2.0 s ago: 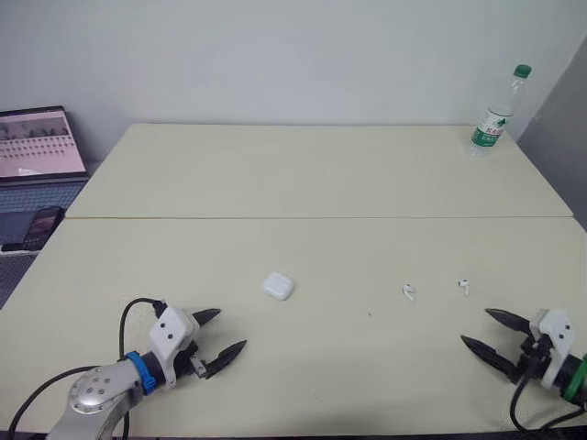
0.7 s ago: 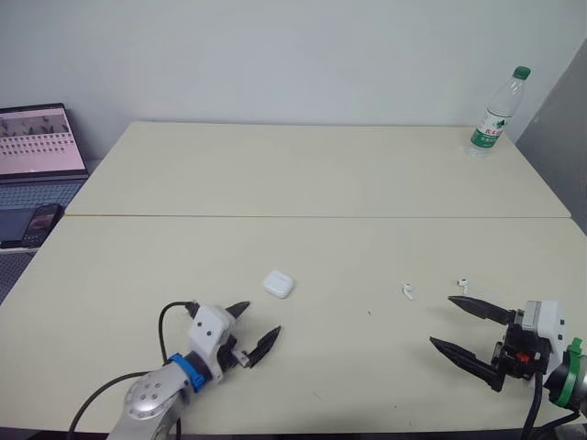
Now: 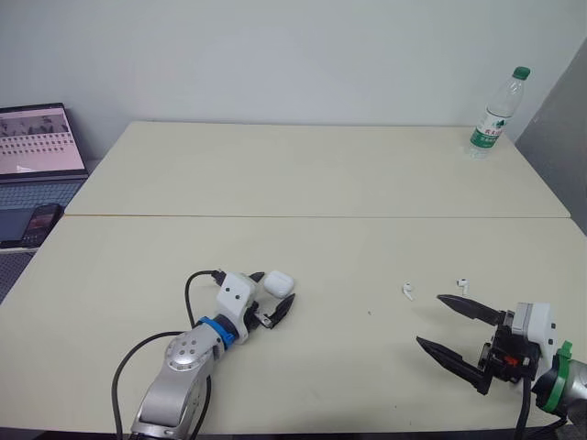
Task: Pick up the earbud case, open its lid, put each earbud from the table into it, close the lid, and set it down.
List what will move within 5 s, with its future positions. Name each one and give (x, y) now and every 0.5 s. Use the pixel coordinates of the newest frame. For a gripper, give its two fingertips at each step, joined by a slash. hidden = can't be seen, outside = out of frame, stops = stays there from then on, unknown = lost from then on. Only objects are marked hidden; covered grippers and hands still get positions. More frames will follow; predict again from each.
white earbud case: (278, 285) (270, 273) (262, 260) (301, 249) (341, 238) (363, 232) (361, 234) (365, 255) (349, 268) stops
left gripper: (265, 272)/(295, 293) (258, 264)/(285, 281) (251, 256)/(274, 269) (292, 241)/(311, 261) (332, 227)/(348, 253) (355, 219)/(369, 251) (351, 222)/(368, 258) (338, 244)/(345, 278) (347, 257)/(351, 288) (346, 263)/(349, 283) (346, 265)/(350, 283)
right gripper: (415, 336)/(437, 296) (415, 324)/(438, 289) (415, 312)/(440, 281) (392, 281)/(410, 263) (368, 250)/(380, 244) (356, 232)/(363, 233) (362, 234)/(368, 235) (365, 260)/(373, 250) (350, 273)/(357, 257) (348, 274)/(354, 258) (348, 270)/(355, 251)

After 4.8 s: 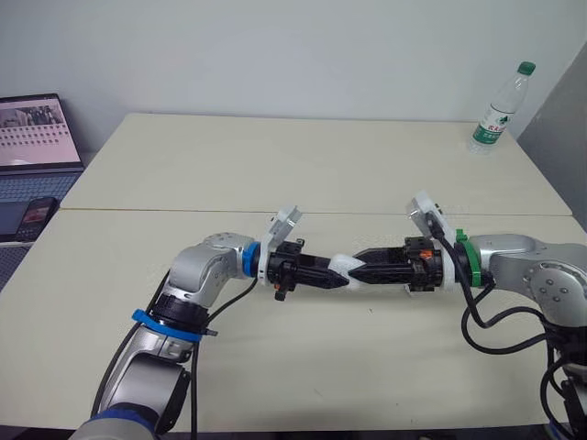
white earbud case: (348, 271) (348, 271) (338, 264) (320, 252) (320, 251) (319, 249) (319, 249) (319, 250) (321, 247) (325, 245) (328, 243)
white earbud: (407, 291) (407, 291) (407, 291) (407, 291) (428, 309) (448, 326) (464, 338) (464, 335) stops
left gripper: (346, 264)/(349, 282) (346, 265)/(350, 283) (335, 260)/(341, 277) (317, 251)/(325, 266) (317, 250)/(325, 265) (317, 249)/(325, 263) (316, 248)/(325, 263) (316, 250)/(325, 265) (318, 247)/(327, 262) (322, 244)/(331, 258) (325, 243)/(333, 257)
right gripper: (347, 272)/(351, 257) (351, 268)/(361, 244) (369, 274)/(389, 251) (397, 287)/(429, 273) (419, 308)/(440, 294) (442, 329)/(450, 316) (460, 347)/(458, 330) (464, 347)/(452, 318) (471, 355)/(454, 317) (468, 352)/(459, 322) (465, 343)/(459, 323)

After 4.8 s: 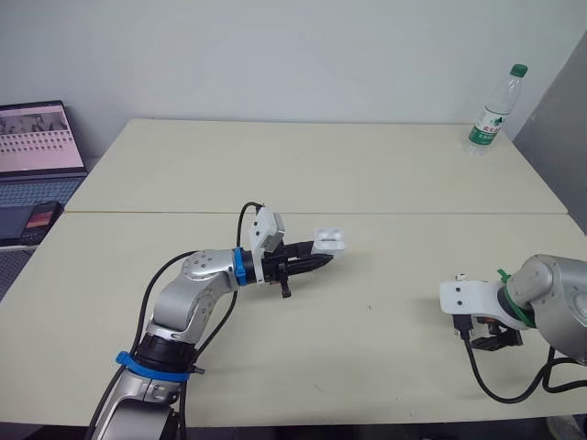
white earbud case: (328, 243) (327, 244) (326, 245) (326, 246) (326, 246) (323, 227) (338, 214) (353, 207) stops
white earbud: (464, 333) hidden hidden hidden hidden (401, 278) (381, 237) (361, 197) (356, 202) (352, 207) (351, 210)
left gripper: (326, 242)/(334, 257) (324, 243)/(333, 257) (323, 245)/(331, 258) (323, 245)/(331, 258) (323, 245)/(331, 259) (320, 225)/(330, 238) (335, 213)/(347, 224) (352, 207)/(364, 216) stops
right gripper: (468, 345)/(460, 322) (462, 341)/(458, 324) (456, 337)/(455, 327) (456, 336)/(455, 328) (456, 335)/(455, 329) (409, 293)/(412, 284) (380, 239)/(386, 233) (361, 197)/(370, 194) (357, 200)/(365, 198) (352, 204)/(361, 201) (365, 201)/(390, 196)

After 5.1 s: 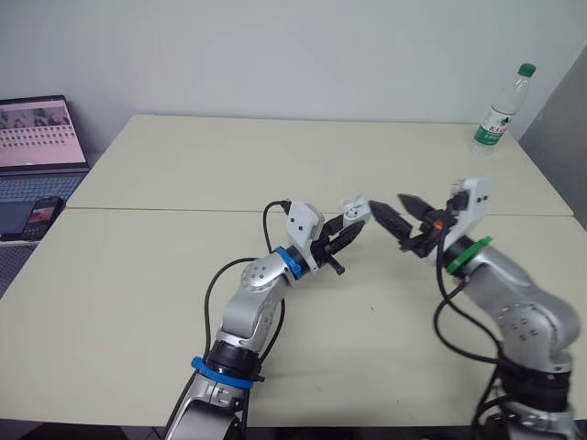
white earbud case: (355, 211) (332, 217) (337, 218) (338, 215) (334, 216) (330, 216) (332, 216) (337, 218) stops
white earbud: (351, 211) (327, 217) (333, 220) (334, 216) (330, 217) (327, 217) (329, 217) (333, 218) stops
white earbud: hidden (462, 282) (462, 282) hidden (453, 319) (487, 331) (494, 331) (491, 331) (491, 331) hidden (482, 336)
left gripper: (352, 211)/(365, 220) (328, 216)/(340, 225) (333, 217)/(347, 227) (334, 214)/(348, 225) (330, 215)/(343, 225) (327, 215)/(339, 225) (329, 215)/(342, 224) (333, 217)/(347, 227) (333, 218)/(347, 228) stops
right gripper: (369, 201)/(397, 194) (443, 255)/(482, 249) (441, 273)/(480, 277) (455, 282)/(462, 278) (448, 324)/(448, 313) (484, 337)/(478, 326) (502, 352)/(482, 319) (503, 364)/(493, 323) (489, 348)/(503, 317) (482, 335)/(492, 324) (480, 334)/(486, 328)

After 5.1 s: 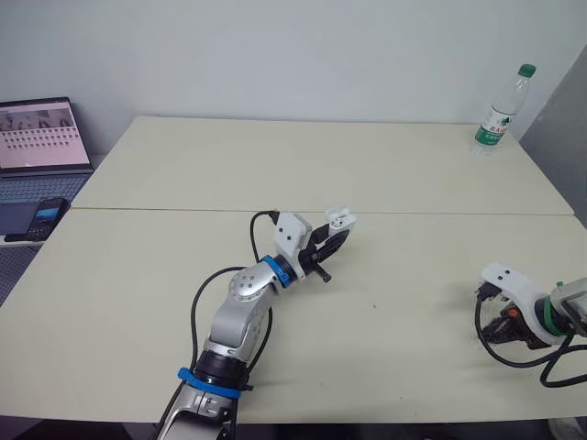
white earbud case: (340, 221) (349, 221) (359, 221) (363, 221) (364, 223) (367, 227) (376, 248) (382, 263) (385, 265) (383, 269) (348, 257)
white earbud: (337, 222) (345, 221) (354, 221) (358, 221) (359, 222) (360, 226) (368, 247) (375, 261) (377, 263) hidden hidden
white earbud: (482, 336) (441, 264) (400, 192) (379, 204) (373, 215) (373, 224) (385, 248) (392, 263) (394, 265) hidden hidden
left gripper: (338, 220)/(350, 230) (346, 220)/(359, 230) (355, 220)/(367, 230) (360, 221)/(371, 231) (361, 224)/(373, 235) (363, 228)/(375, 239) (373, 247)/(382, 263) (378, 261)/(386, 279) (380, 263)/(388, 282) (380, 262)/(388, 279) (346, 252)/(355, 263)
right gripper: (480, 335)/(485, 328) (436, 264)/(443, 257) (393, 194)/(401, 186) (371, 206)/(379, 198) (368, 218)/(376, 210) (370, 222)/(390, 204) (396, 227)/(413, 209) (390, 251)/(399, 232) (390, 253)/(394, 244) (396, 260)/(398, 255) (422, 272)/(425, 269)

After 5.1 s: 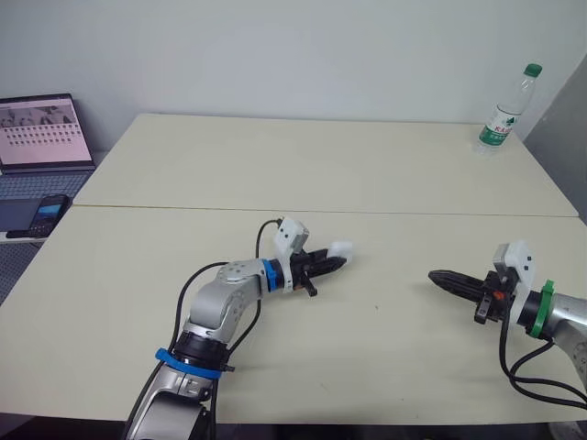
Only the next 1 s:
white earbud case: (339, 254) (343, 267) (347, 281)
left gripper: (338, 249)/(347, 259) (318, 254)/(332, 271) (299, 259)/(317, 282)
right gripper: (428, 275)/(431, 271) (428, 288)/(433, 282) (428, 301)/(436, 292)

